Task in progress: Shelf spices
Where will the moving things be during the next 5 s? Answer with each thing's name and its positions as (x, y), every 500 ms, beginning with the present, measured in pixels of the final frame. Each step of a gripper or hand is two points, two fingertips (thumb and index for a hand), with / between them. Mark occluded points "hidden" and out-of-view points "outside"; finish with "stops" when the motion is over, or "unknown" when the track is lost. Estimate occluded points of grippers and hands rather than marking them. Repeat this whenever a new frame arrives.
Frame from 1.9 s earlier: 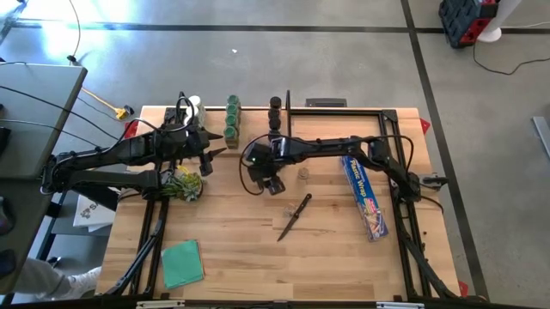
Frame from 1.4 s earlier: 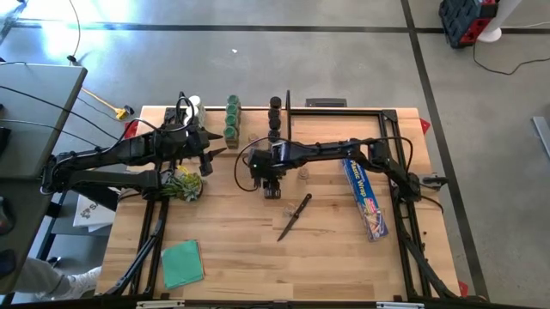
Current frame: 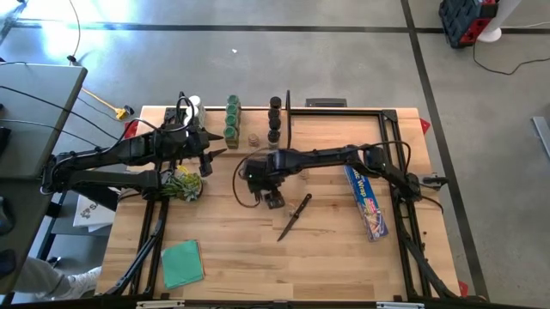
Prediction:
robot's right gripper: (266, 197)/(262, 184) (291, 196)/(289, 183) (312, 190)/(308, 177) (309, 196)/(303, 184) (314, 198)/(308, 185) (314, 216)/(315, 204) (314, 219)/(309, 206) (310, 217)/(305, 203) (314, 217)/(309, 203) (308, 203)/(305, 194) (248, 150)/(248, 140)

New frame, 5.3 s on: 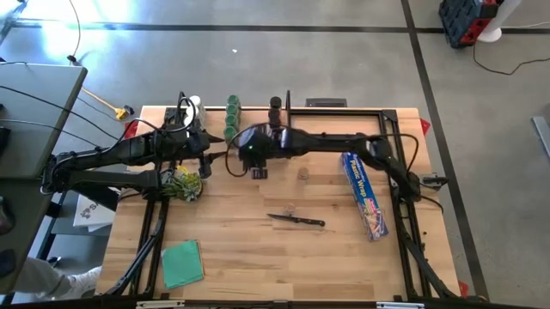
robot's left gripper: (224, 141)/(227, 151) (224, 140)/(227, 151) (222, 140)/(225, 151) (225, 142)/(228, 152) (230, 144)/(232, 155) (233, 147)/(235, 157) (234, 150)/(235, 158) (234, 151)/(234, 158) (234, 151)/(234, 158) (234, 152)/(234, 157) (235, 155)/(235, 155)

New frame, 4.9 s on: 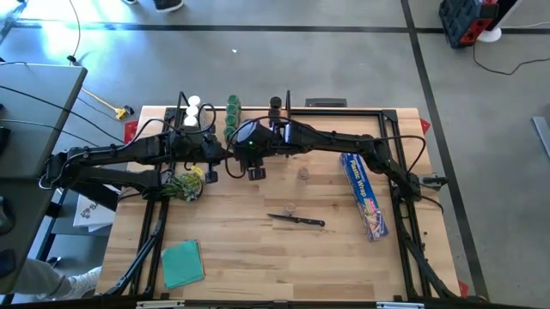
robot's left gripper: (235, 155)/(235, 155) (236, 155)/(236, 155) (223, 147)/(223, 147) stops
robot's right gripper: (238, 161)/(237, 151) (235, 160)/(234, 150) (241, 149)/(241, 140) (245, 150)/(246, 142) (247, 147)/(248, 139) (249, 138)/(249, 130) (251, 137)/(251, 128) (246, 145)/(246, 137) (247, 148)/(248, 136) (244, 149)/(246, 135) (244, 154)/(246, 140)

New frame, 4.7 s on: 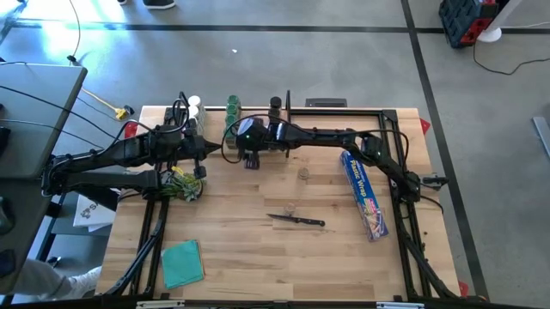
robot's left gripper: (221, 146)/(221, 146) (221, 146)/(221, 146) (221, 146)/(221, 146) (221, 146)/(221, 146) (221, 146)/(221, 146) (233, 138)/(233, 138) (256, 115)/(256, 115) (256, 117)/(256, 117) (262, 123)/(262, 123) (260, 116)/(260, 116) (259, 114)/(259, 114)
robot's right gripper: (242, 151)/(243, 137) (245, 155)/(247, 140) (248, 154)/(250, 140) (247, 148)/(249, 134) (252, 122)/(256, 110) (268, 115)/(269, 114) (298, 142)/(298, 142) (313, 155)/(313, 155) stops

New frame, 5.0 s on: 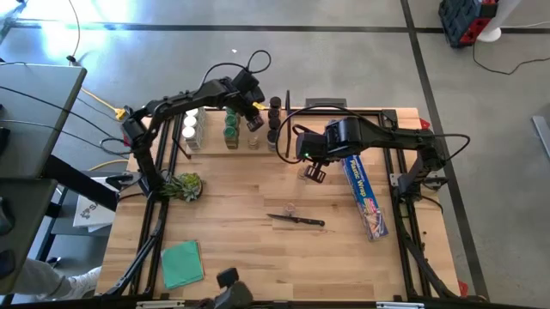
robot's left gripper: (259, 114)/(259, 114) (252, 131)/(253, 134) (252, 129)/(254, 140) (252, 130)/(253, 143) (252, 136)/(252, 150) (255, 138)/(254, 148) (255, 139)/(251, 147) (256, 141)/(249, 147) (258, 138)/(251, 146) stops
robot's right gripper: (317, 154)/(317, 154) (314, 154)/(314, 154) (315, 162)/(315, 162) (315, 163)/(315, 163) stops

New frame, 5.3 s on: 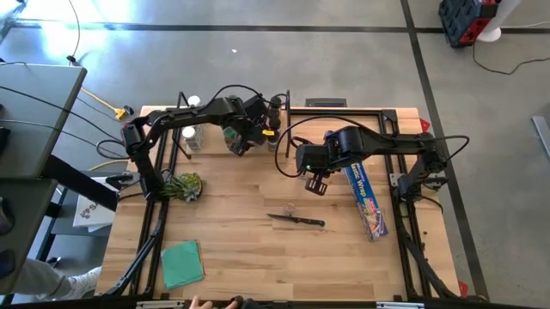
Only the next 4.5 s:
human hand: (236, 302)/(211, 302) (233, 295)/(207, 299) (228, 291)/(203, 297) (223, 292)/(198, 299) (219, 292)/(194, 299) (218, 290)/(194, 299) outside outside (219, 300)/(197, 307) (218, 304)/(196, 307)
robot's left gripper: (261, 132)/(253, 144) (259, 122)/(254, 135) (260, 122)/(255, 135) (257, 124)/(252, 137) (250, 120)/(246, 133) (254, 119)/(250, 132) (249, 119)/(244, 132) (250, 134)/(244, 147) (249, 124)/(245, 138) (248, 122)/(245, 136)

